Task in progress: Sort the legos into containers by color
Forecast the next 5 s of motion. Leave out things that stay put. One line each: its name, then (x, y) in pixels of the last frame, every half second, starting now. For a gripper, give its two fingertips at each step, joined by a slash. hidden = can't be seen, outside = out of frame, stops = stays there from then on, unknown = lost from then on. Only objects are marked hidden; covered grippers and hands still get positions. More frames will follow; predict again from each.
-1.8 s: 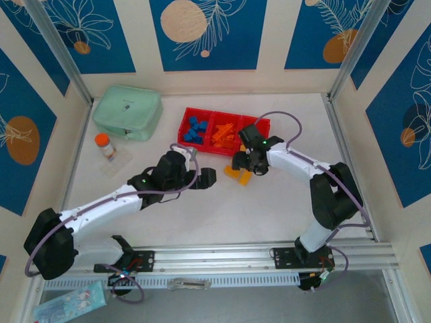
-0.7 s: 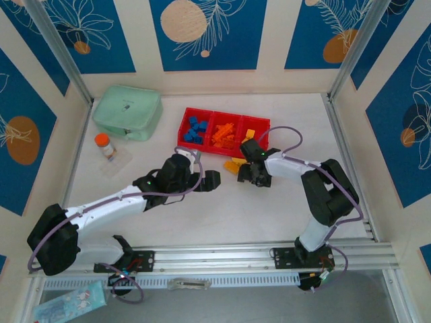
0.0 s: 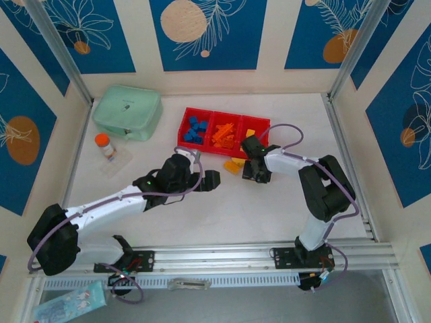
dark yellow lego brick: (232, 167) (232, 167) (232, 167) (232, 167) (232, 167) (232, 167) (231, 167) (231, 167) (235, 162) (245, 151) (256, 140)
robot's left gripper: (198, 176)/(218, 177) (198, 176)/(218, 177) (198, 172)/(218, 173) (188, 166)/(208, 165) (186, 165)/(207, 164) (185, 171)/(206, 170) (188, 175)/(208, 174) (187, 176)/(208, 175) (187, 176)/(207, 175) (186, 176)/(207, 175) (188, 166)/(209, 166)
robot's right gripper: (250, 176)/(260, 178) (252, 175)/(259, 177) (244, 148)/(250, 149) (249, 135)/(255, 136) (248, 130)/(260, 132) (244, 155)/(258, 157) (228, 166)/(247, 170) (222, 161)/(242, 169) (227, 165)/(241, 170) (231, 167)/(245, 172) (247, 138)/(260, 141)

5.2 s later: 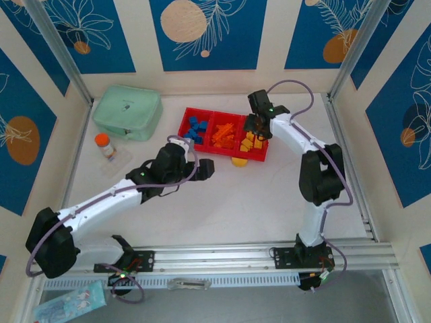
yellow rounded lego brick: (239, 161) (239, 161) (239, 161) (239, 162) (239, 162) (239, 162) hidden hidden (252, 133) stops
robot's left gripper: (189, 164)/(211, 164) (190, 161)/(212, 161) (186, 162)/(207, 162) (176, 173)/(198, 171) (172, 174)/(194, 172) (172, 173)/(194, 170) (174, 174)/(195, 171) (183, 172)/(204, 170) (195, 164)/(216, 163) (192, 157)/(214, 157) (130, 158)/(153, 151)
robot's right gripper: (251, 128)/(264, 132) (248, 127)/(264, 130) (242, 134)/(262, 136) (231, 161)/(252, 163) (231, 161)/(251, 163) (234, 160)/(249, 161) (236, 158)/(248, 160) (249, 141)/(262, 144) (248, 125)/(262, 127) (249, 118)/(272, 123) (277, 151)/(302, 156)

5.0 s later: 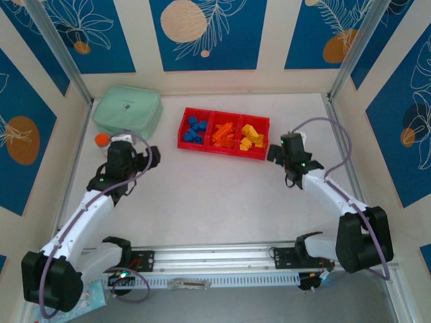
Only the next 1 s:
robot's left gripper: (131, 157)/(154, 151) (117, 169)/(140, 165) (126, 156)/(149, 156)
robot's right gripper: (277, 150)/(301, 155) (284, 154)/(307, 158) (272, 151)/(293, 151)

